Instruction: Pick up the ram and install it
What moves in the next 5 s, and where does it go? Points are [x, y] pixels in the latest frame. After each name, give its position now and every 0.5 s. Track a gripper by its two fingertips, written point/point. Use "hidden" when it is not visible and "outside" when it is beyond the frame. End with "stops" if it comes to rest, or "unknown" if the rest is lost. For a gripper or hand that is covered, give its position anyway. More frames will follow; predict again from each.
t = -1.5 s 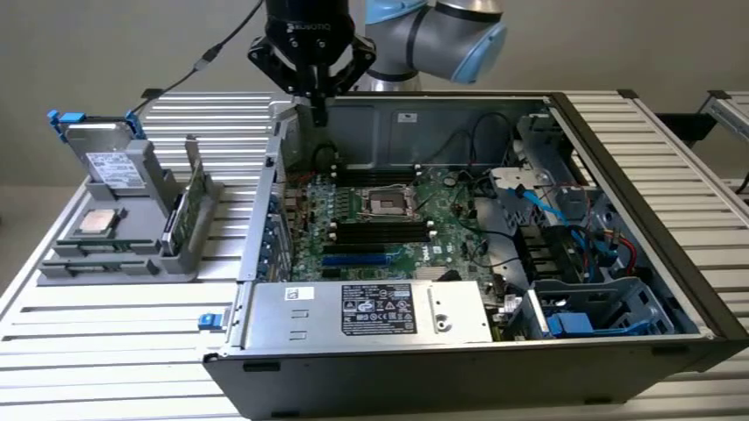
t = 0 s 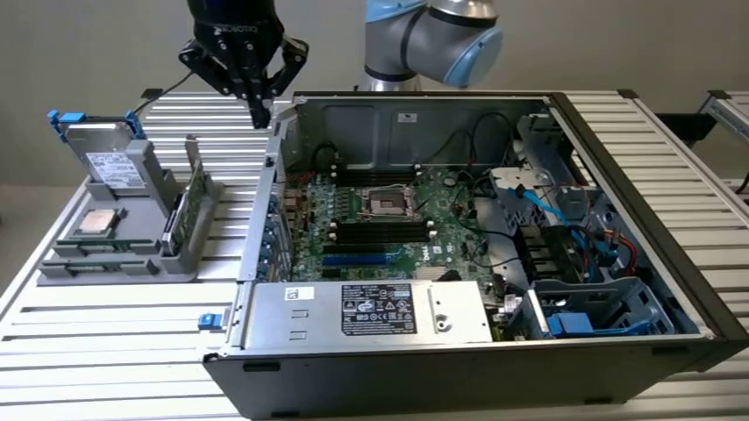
gripper: [262, 120]/[262, 120] [243, 121]/[243, 121] [223, 122]/[223, 122] [204, 122]/[203, 122] [184, 123]/[184, 123] [165, 124]/[165, 124] [146, 125]/[145, 125] [127, 126]/[126, 126] [107, 128]/[107, 128] [90, 132]/[90, 132] [73, 137]/[73, 137]

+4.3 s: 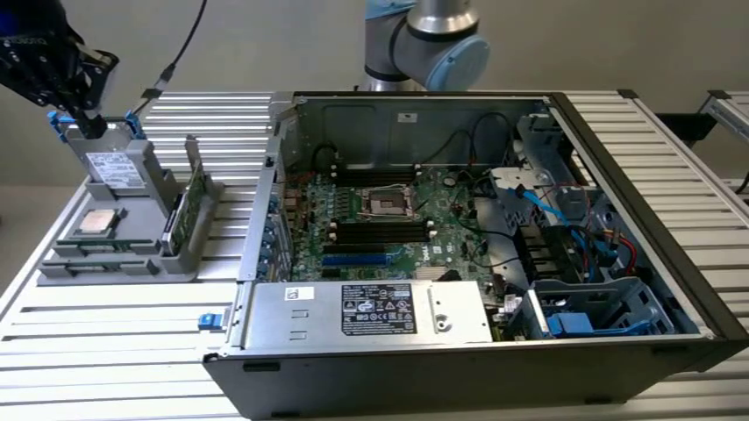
gripper: [97, 130]/[96, 130] [79, 135]/[78, 135] [67, 141]/[66, 141] [56, 146]/[56, 146] [51, 152]/[51, 152] [48, 158]/[48, 158] [46, 163]/[46, 163] stops

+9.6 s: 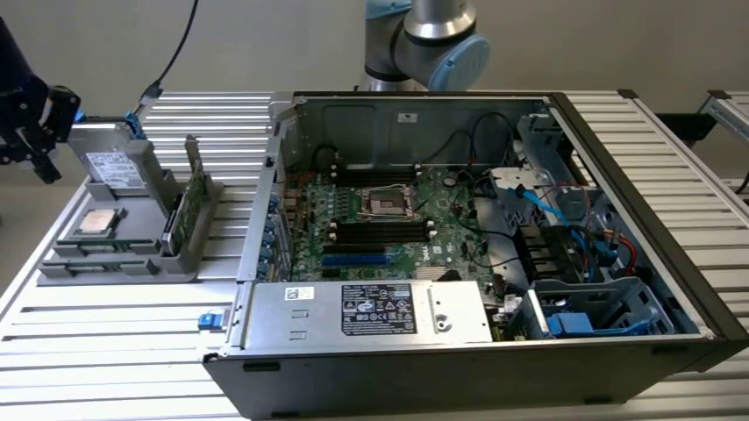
gripper: [48, 174]/[48, 174] [48, 175]/[48, 175] [48, 176]/[48, 176] [49, 177]/[49, 177] [52, 179]/[52, 179] [55, 180]/[54, 180] [58, 182]/[57, 182] [60, 183]/[60, 183] [62, 181]/[62, 181] [62, 181]/[62, 182] [66, 176]/[58, 188]

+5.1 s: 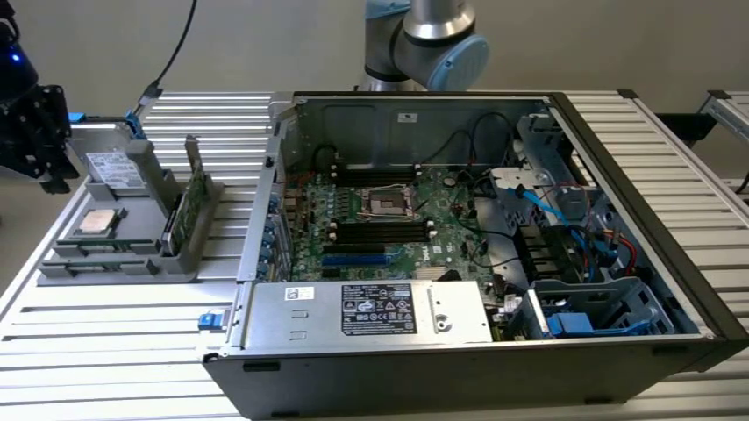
gripper: [66, 176]/[58, 188] [68, 183]/[60, 195] [69, 189]/[61, 202] [70, 197]/[62, 209] [70, 206]/[62, 219] [72, 214]/[64, 227] [74, 222]/[67, 234] [76, 228]/[69, 241] [79, 233]/[73, 246] [82, 238]/[76, 251] [86, 242]/[80, 255]

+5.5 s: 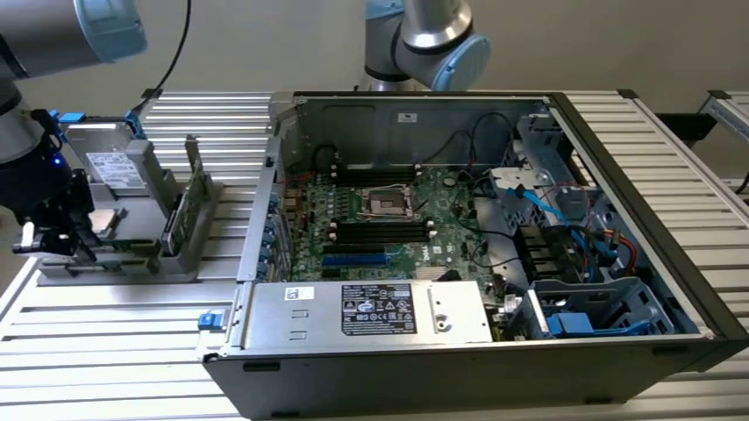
gripper: [89, 247]/[84, 260] [92, 251]/[87, 264] [95, 255]/[90, 268] [98, 259]/[94, 271] [101, 261]/[97, 274] [102, 261]/[97, 274] [103, 261]/[97, 274] stops

